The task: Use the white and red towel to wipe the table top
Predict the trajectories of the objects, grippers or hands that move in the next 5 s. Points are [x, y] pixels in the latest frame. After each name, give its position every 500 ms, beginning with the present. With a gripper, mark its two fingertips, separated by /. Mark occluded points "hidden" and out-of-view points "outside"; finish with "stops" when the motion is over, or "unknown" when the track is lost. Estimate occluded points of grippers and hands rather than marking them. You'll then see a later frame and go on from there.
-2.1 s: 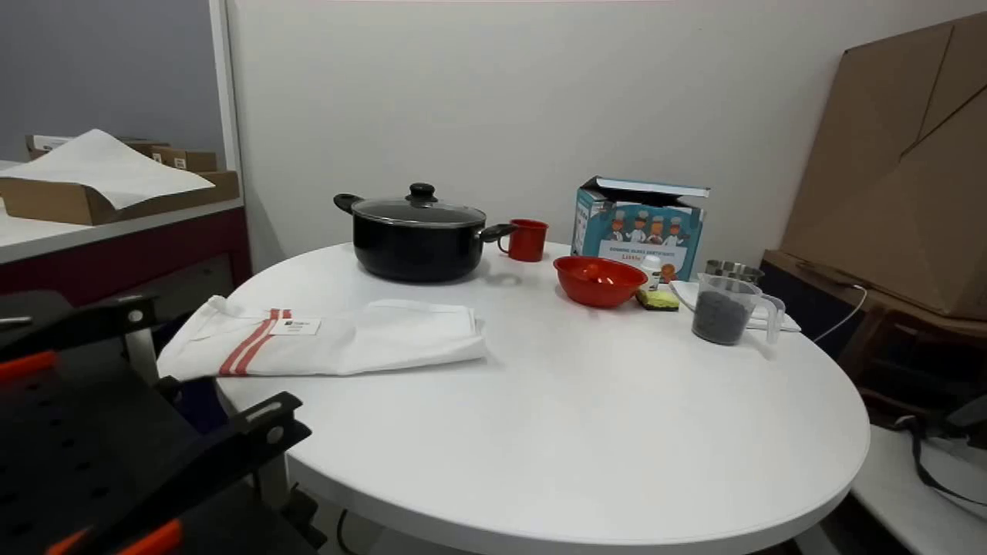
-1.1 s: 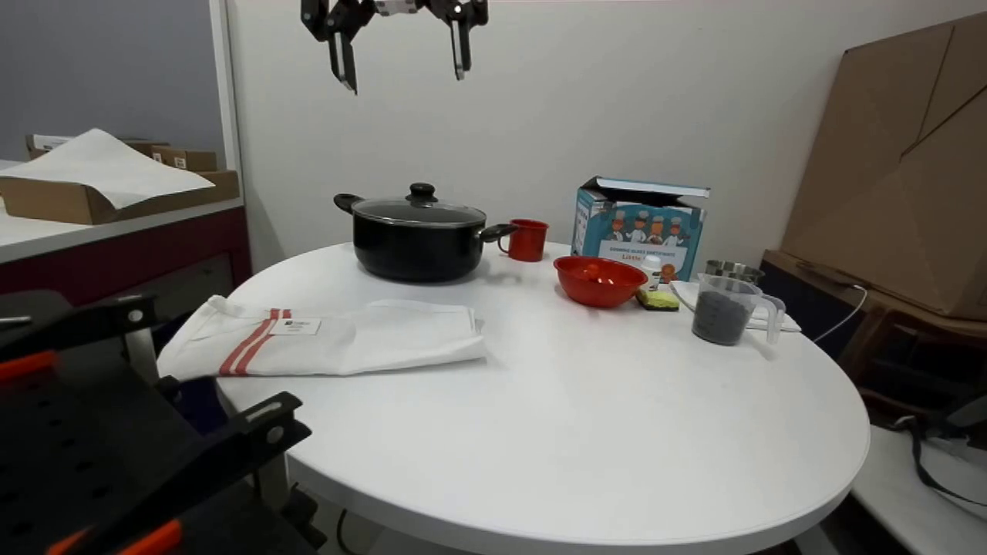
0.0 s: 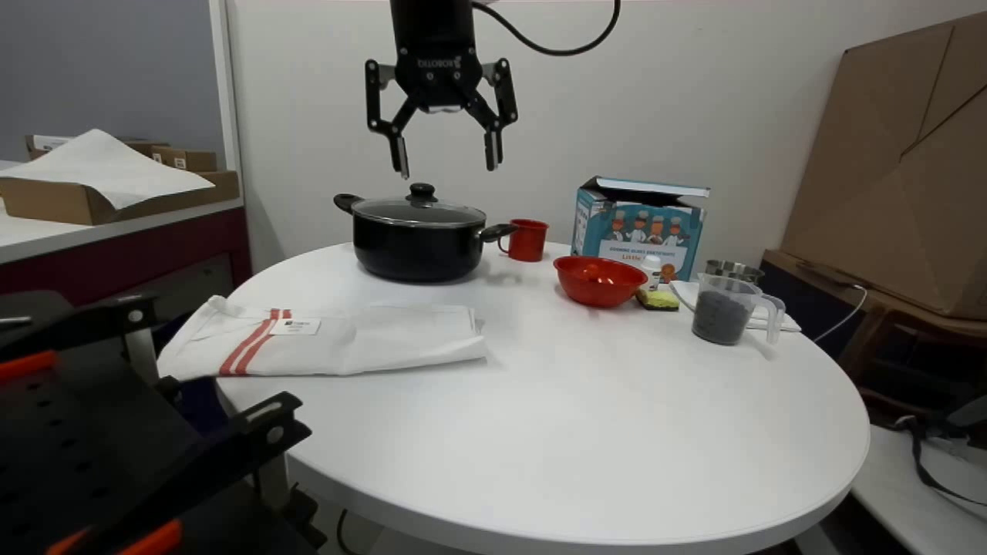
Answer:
white towel with red stripes: [319, 341] [319, 341] [319, 341] [319, 341] [319, 341] [319, 341] [316, 341] [315, 343] [359, 350] [438, 360] [517, 369]
gripper: [491, 170]/[411, 178] [480, 215]/[406, 218] [444, 264]/[367, 263] [397, 295]/[313, 294] [396, 315]/[314, 323] [407, 320]/[331, 326] [373, 341]/[301, 342] [345, 353]/[317, 353] [358, 354]/[356, 354] [530, 350]/[530, 350] [571, 366]/[571, 366]

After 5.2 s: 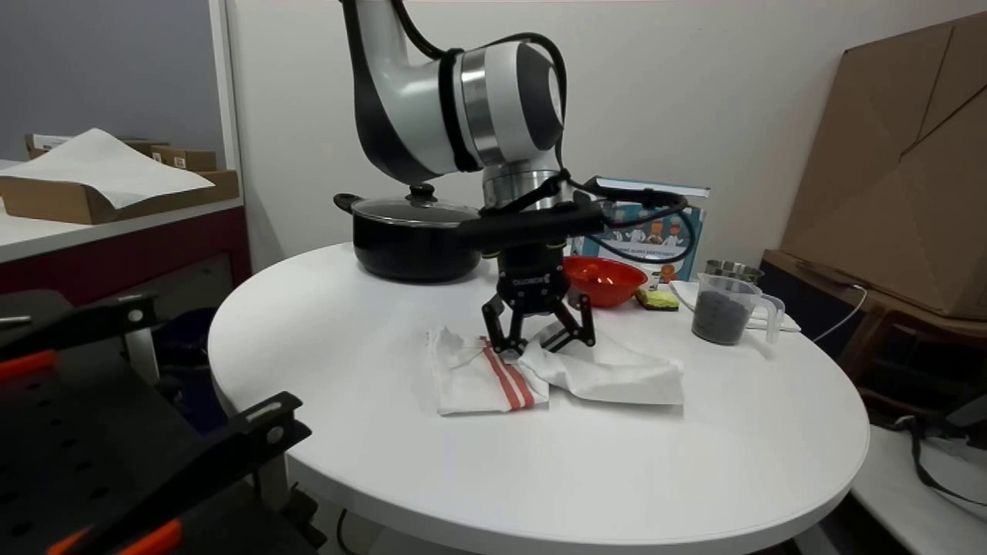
white towel with red stripes: [549, 373] [424, 365] [299, 358] [423, 379] [560, 405] [655, 431] [620, 441] [475, 425] [422, 426] [485, 449] [548, 473]
gripper: [544, 375]/[544, 375] [412, 366]/[412, 366] [312, 366]/[312, 366] [407, 373]/[407, 373] [554, 396]/[554, 396] [681, 415]/[681, 415] [641, 425]/[641, 425] [437, 433]/[437, 433] [314, 400]/[314, 400] [375, 390]/[375, 390] [486, 450]/[486, 450]

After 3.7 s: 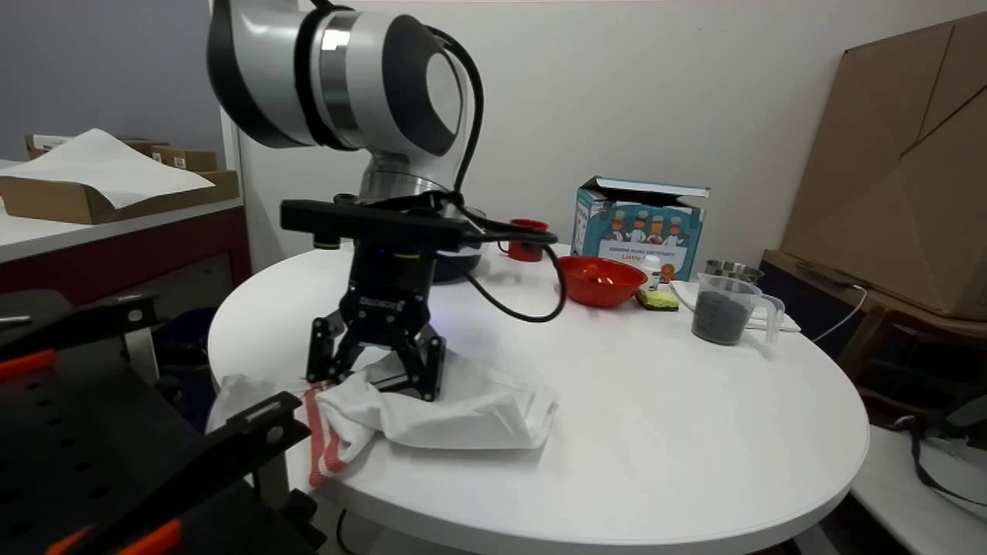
white towel with red stripes: [389, 413] [452, 437] [515, 460] [577, 481] [619, 465] [596, 432] [450, 375] [379, 355] [392, 347] [562, 369] [624, 388]
gripper: [367, 428]/[367, 428] [319, 381]/[319, 381] [419, 416]/[419, 416] [580, 456]/[580, 456] [671, 424]/[671, 424] [548, 401]/[548, 401] [411, 367]/[411, 367] [314, 345]/[314, 345] [373, 329]/[373, 329] [589, 357]/[588, 357] [695, 349]/[649, 356]

